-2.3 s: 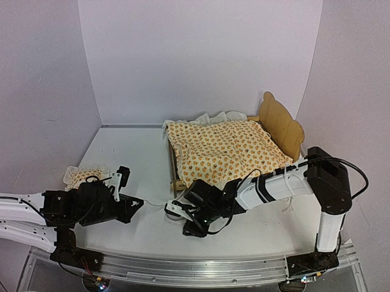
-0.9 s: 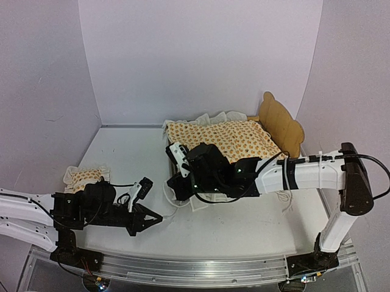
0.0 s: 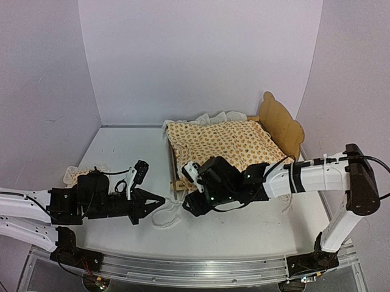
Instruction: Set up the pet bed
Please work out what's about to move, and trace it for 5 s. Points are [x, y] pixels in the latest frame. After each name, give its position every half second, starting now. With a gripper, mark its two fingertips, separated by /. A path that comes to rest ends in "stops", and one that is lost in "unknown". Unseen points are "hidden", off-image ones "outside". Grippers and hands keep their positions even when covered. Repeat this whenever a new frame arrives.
robot's left gripper: [164, 200]/[164, 201] [155, 194]/[155, 194] [146, 192]/[146, 192] [148, 198]/[148, 198] [151, 223]/[161, 228] [171, 193]/[177, 195] [183, 202]/[188, 206] [182, 206]/[186, 209] [184, 205]/[184, 206] [183, 200]/[183, 200] [181, 197]/[181, 197]
robot's right gripper: [184, 207]/[197, 199] [171, 238]/[174, 220] [163, 234]/[165, 222] [193, 231]/[193, 231] [213, 230]/[213, 230] [208, 227]/[208, 227] [208, 225]/[208, 225] [209, 225]/[209, 225] [202, 219]/[202, 219] [189, 207]/[189, 207] [183, 200]/[183, 200]

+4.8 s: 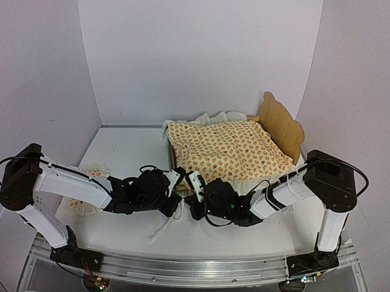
robot's left gripper: [180, 199]/[180, 199] [178, 194]/[178, 194] [178, 195]/[178, 195] [177, 201]/[178, 201] [168, 207]/[177, 210] [166, 206]/[173, 203] [171, 207]/[178, 201] [177, 206]/[177, 206] [178, 204]/[178, 204] stops
robot's right gripper: [186, 200]/[186, 199] [186, 207]/[186, 207] [189, 205]/[189, 204] [180, 203]/[180, 203] [180, 205]/[180, 205] [176, 208]/[176, 207] [175, 208]/[175, 208] [176, 208]/[177, 208] [183, 229]/[195, 221] [174, 236]/[188, 221] [169, 251]/[164, 234]

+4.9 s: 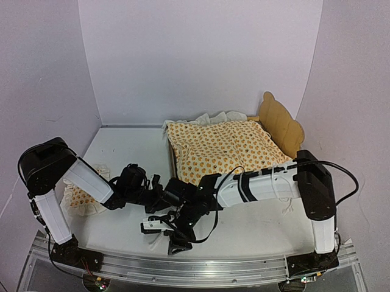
wooden pet bed frame: [236, 149] [236, 149] [236, 149] [236, 149] [236, 149] [236, 149] [235, 148] [235, 148] [235, 148] [235, 151] [235, 168]
orange-patterned ruffled mattress with ties: [225, 156] [225, 156] [225, 156] [225, 156] [225, 156] [225, 156] [224, 156] [224, 156] [224, 156] [225, 159] [232, 177]
robot's left gripper: [175, 203]/[176, 202] [176, 203]/[176, 203] [175, 204]/[175, 203] [175, 191]/[175, 191] [154, 149]/[154, 149] [122, 120]/[122, 120] [122, 126]/[122, 126] [112, 174]/[130, 168] [160, 150]/[170, 143] [151, 145]/[161, 140] [145, 118]/[156, 111]
robot's right gripper: [171, 253]/[167, 235] [161, 247]/[155, 233] [164, 242]/[160, 237] [195, 249]/[195, 249] [207, 240]/[207, 239] [204, 226]/[204, 226] [213, 227]/[213, 226] [241, 174]/[262, 161] [289, 129]/[307, 126] [288, 131]/[290, 130] [278, 116]/[288, 115]

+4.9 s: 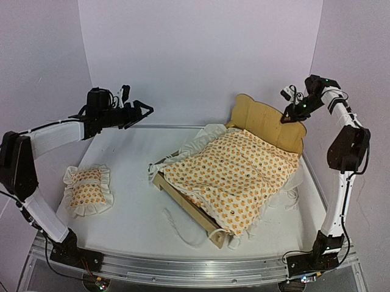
wooden pet bed frame: [235, 168] [235, 170] [232, 168] [222, 163] [202, 156] [201, 154] [206, 151] [208, 150] [208, 150] [208, 150] [207, 153]
orange-patterned ruffled mattress with ties: [232, 177] [235, 179] [231, 176] [223, 171] [205, 164] [202, 162] [211, 156] [217, 153] [218, 153] [218, 153] [218, 157]
robot's left gripper: [142, 118]/[153, 111] [168, 145]/[176, 137] [177, 160]/[181, 151] [192, 183]/[196, 175] [161, 157]/[171, 152] [149, 171]/[161, 161] [188, 198]/[200, 193] [158, 158]/[170, 151] [143, 102]/[154, 102] [157, 96]/[160, 98] [156, 104]/[157, 105]
robot's right gripper: [282, 122]/[287, 121] [302, 131]/[323, 138] [275, 170]/[288, 184] [246, 143]/[258, 154] [263, 138]/[282, 143] [247, 185]/[265, 196] [251, 168]/[267, 181] [268, 172]/[288, 176] [262, 174]/[282, 184] [266, 173]/[284, 183] [267, 174]/[285, 184]

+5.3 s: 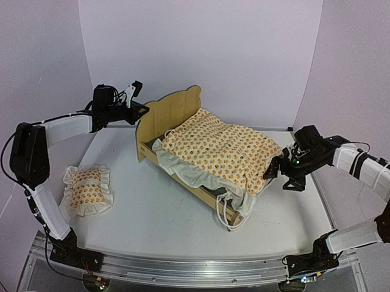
wooden pet bed frame: [206, 155] [202, 162] stops
orange-patterned ruffled mattress with ties: [218, 158] [215, 166] [214, 167] [214, 167] [214, 167] [214, 164] [213, 160] [212, 159] [213, 162] [213, 164] [211, 158]
robot's left gripper: [147, 108]/[149, 109] [129, 124]/[139, 127] [141, 120]/[154, 129] [208, 180]/[214, 195] [209, 188]/[211, 196] [200, 176]/[200, 176] [192, 167]/[201, 182] [202, 169]/[210, 179] [219, 187]/[224, 201] [227, 188]/[233, 204] [211, 167]/[212, 167]
robot's right gripper: [264, 177]/[284, 187] [253, 177]/[271, 189] [273, 188]/[294, 187] [262, 211]/[273, 214] [252, 223]/[260, 224] [245, 211]/[245, 211] [220, 178]/[221, 178] [204, 161]/[215, 165] [244, 181]/[258, 179] [245, 187]/[260, 184] [248, 198]/[256, 196]

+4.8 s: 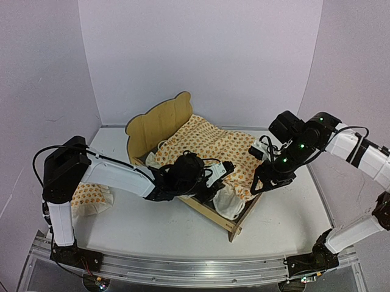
orange-patterned ruffled mattress with ties: [212, 164] [209, 151] [209, 150] [209, 153] [209, 154] [209, 156] [208, 155] [208, 157] stops
robot's left gripper: [221, 182]/[223, 186] [199, 145]/[199, 145] [191, 145]/[204, 152] [196, 158]/[207, 168] [207, 198]/[216, 208] [219, 201]/[222, 205] [210, 176]/[210, 177] [187, 159]/[188, 160] [151, 143]/[151, 143] [145, 144]/[145, 145] [150, 146]/[151, 147]
robot's right gripper: [252, 193]/[264, 190] [234, 199]/[243, 198] [230, 204]/[239, 203] [230, 212]/[239, 210] [229, 210]/[230, 210] [234, 200]/[235, 200] [232, 193]/[232, 193] [230, 201]/[230, 200] [248, 176]/[248, 176] [260, 152]/[261, 152] [231, 177]/[231, 177]

